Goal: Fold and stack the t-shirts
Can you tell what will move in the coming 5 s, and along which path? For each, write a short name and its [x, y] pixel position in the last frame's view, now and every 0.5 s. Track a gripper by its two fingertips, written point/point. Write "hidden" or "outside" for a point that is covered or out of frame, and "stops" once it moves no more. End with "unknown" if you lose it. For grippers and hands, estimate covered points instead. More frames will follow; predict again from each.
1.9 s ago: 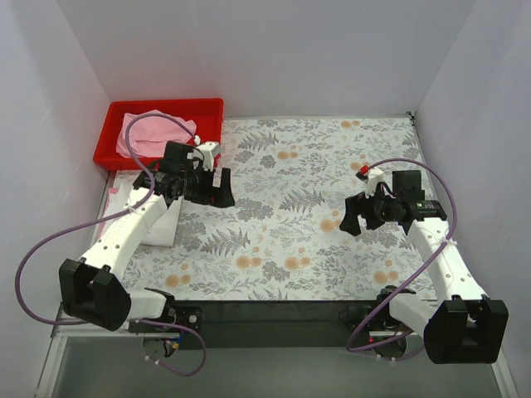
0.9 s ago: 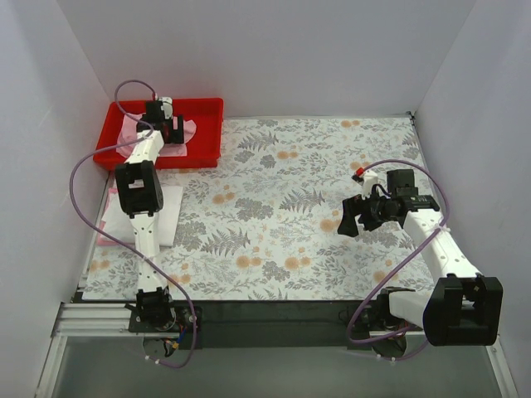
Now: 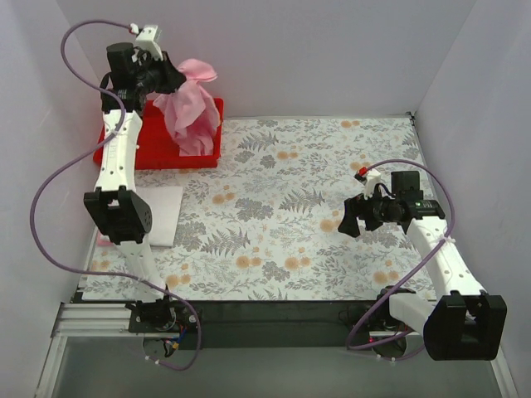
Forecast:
pink t-shirt: [189, 108] [240, 187] [255, 210] [256, 210] [256, 210] [256, 210] [250, 209] [269, 214] [275, 213] stops
robot's left gripper: [192, 76]/[192, 76] [225, 122]/[234, 106] [221, 199]/[235, 188] [210, 217]/[227, 208] [229, 223]/[242, 217] [249, 221]/[250, 220] [240, 203]/[240, 203] [223, 207]/[223, 207] [231, 213]/[231, 213] stops
robot's right gripper: [339, 227]/[359, 216] [345, 221]/[366, 210] [325, 230]/[339, 216] [282, 248]/[290, 230] [295, 232]/[295, 232] [294, 236]/[304, 220] [278, 233]/[283, 228] [321, 218]/[321, 218] [331, 203]/[337, 191] [322, 263]/[324, 252] [315, 263]/[317, 252]

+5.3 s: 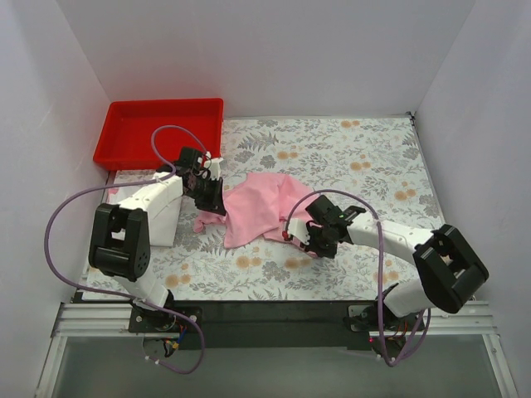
pink t-shirt: [274, 212] [274, 212] [275, 212] [275, 212] [275, 212] [275, 212] [275, 212] [275, 212] [276, 212] [282, 200] [295, 175]
robot's left gripper: [231, 213]/[231, 213] [221, 221]/[230, 220] [232, 254]/[237, 258] [234, 257]/[239, 262] [233, 257]/[238, 261] [237, 261]/[241, 266] [236, 260]/[240, 266] [237, 254]/[241, 260] [238, 255]/[239, 256] [248, 215]/[248, 215] [232, 120]/[232, 120]
robot's right gripper: [320, 254]/[320, 254] [339, 255]/[339, 255] [339, 250]/[339, 250] [341, 250]/[341, 250] [342, 250]/[342, 250] [342, 250]/[342, 250] [343, 250]/[343, 250] [343, 251]/[343, 251] [343, 251]/[343, 251] [354, 205]/[354, 205] [403, 115]/[403, 115]

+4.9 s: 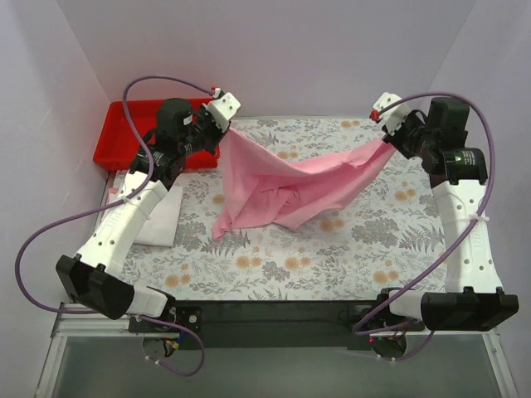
pink t-shirt: [290, 183] [312, 152] [323, 194] [335, 236] [307, 258] [303, 245] [305, 216] [306, 212] [306, 215] [305, 221] [304, 224]
robot's left gripper: [235, 135]/[235, 135] [221, 92]/[221, 92] [189, 99]/[189, 99] [161, 143]/[161, 143] [223, 169]/[223, 169] [236, 174]/[236, 174] [238, 152]/[238, 152] [238, 144]/[238, 144] [239, 158]/[239, 158] [233, 164]/[233, 164] [230, 182]/[230, 182]
robot's right gripper: [395, 133]/[395, 133] [431, 70]/[431, 70] [518, 56]/[518, 56] outside [422, 140]/[422, 140] [383, 161]/[383, 161] [377, 133]/[377, 133] [379, 127]/[379, 127] [382, 132]/[382, 132] [381, 155]/[381, 155] [373, 181]/[373, 181]

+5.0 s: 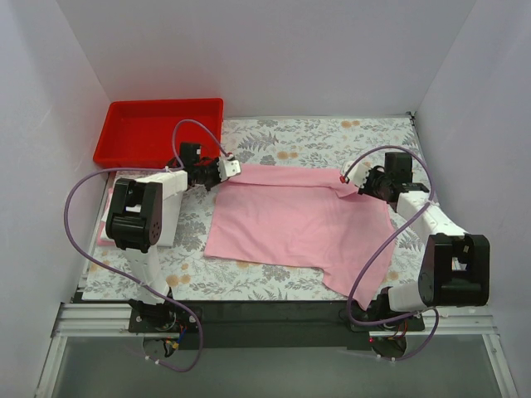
pink t-shirt: [304, 224] [304, 224] [304, 224] [304, 224] [304, 224] [304, 224] [304, 224] [315, 215] [320, 200] stops
robot's left gripper: [230, 186]/[230, 186] [230, 187]/[230, 187] [230, 186]/[230, 186] [229, 184]/[229, 184] [229, 184]/[229, 184] [226, 186]/[229, 189] [245, 176]/[250, 176] [248, 185]/[253, 184] [253, 169]/[259, 168] [247, 183]/[255, 183] [244, 207]/[252, 207]
robot's right gripper: [373, 183]/[373, 183] [372, 187]/[372, 187] [372, 192]/[372, 192] [373, 193]/[373, 193] [371, 198]/[371, 198] [372, 207]/[381, 189] [366, 189]/[372, 184] [377, 179]/[382, 174] [373, 167]/[388, 154] [387, 216]/[396, 201] [385, 257]/[393, 245]

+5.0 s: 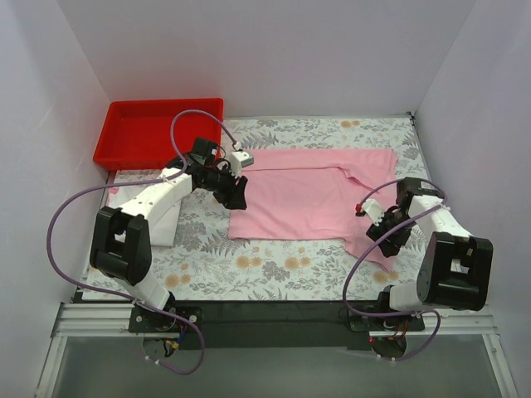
pink t-shirt: [320, 200] [320, 200] [320, 200] [320, 200] [320, 200] [316, 202] [313, 197] [313, 193] [314, 188] stops
robot's left gripper: [244, 207]/[252, 207] [239, 223]/[246, 224] [233, 246]/[236, 249] [235, 243]/[237, 247] [235, 247]/[235, 248] [230, 253]/[230, 253] [231, 231]/[231, 231] [232, 220]/[232, 220] [231, 215]/[231, 215] [233, 208]/[233, 208] [233, 206]/[233, 206]
robot's right gripper: [385, 256]/[392, 243] [388, 257]/[391, 253] [390, 250]/[390, 250] [388, 248]/[388, 248] [388, 248]/[388, 248] [390, 247]/[390, 247] [394, 217]/[394, 217] [392, 194]/[392, 194] [387, 187]/[387, 187] [386, 183]/[386, 183] [383, 179]/[383, 179]

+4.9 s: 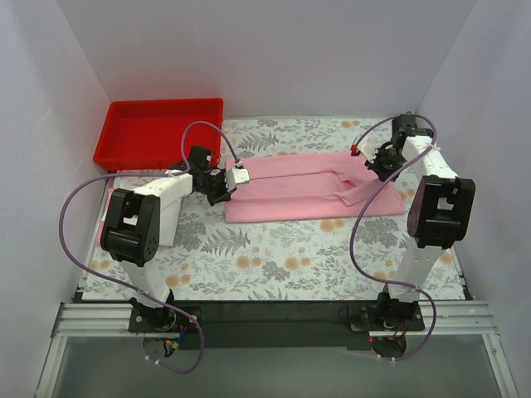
pink t-shirt: [314, 187] [314, 186] [314, 186] [314, 186] [314, 186] [314, 186] [314, 185] [314, 185] [311, 199] [310, 204] [310, 204]
robot's left gripper: [232, 206]/[232, 206] [232, 203]/[232, 203] [231, 198]/[234, 199] [249, 189]/[255, 190] [303, 195]/[310, 191] [272, 207]/[281, 205] [249, 209]/[259, 210] [244, 216]/[251, 218] [238, 232]/[245, 234] [294, 195]/[306, 191] [328, 219]/[340, 212]
robot's right gripper: [382, 179]/[382, 179] [382, 177]/[382, 177] [379, 178]/[382, 171] [378, 183]/[383, 178] [375, 193]/[382, 192] [383, 211]/[389, 209] [386, 203]/[394, 201] [394, 208]/[401, 205] [396, 225]/[403, 222] [384, 199]/[393, 197] [377, 203]/[387, 202]

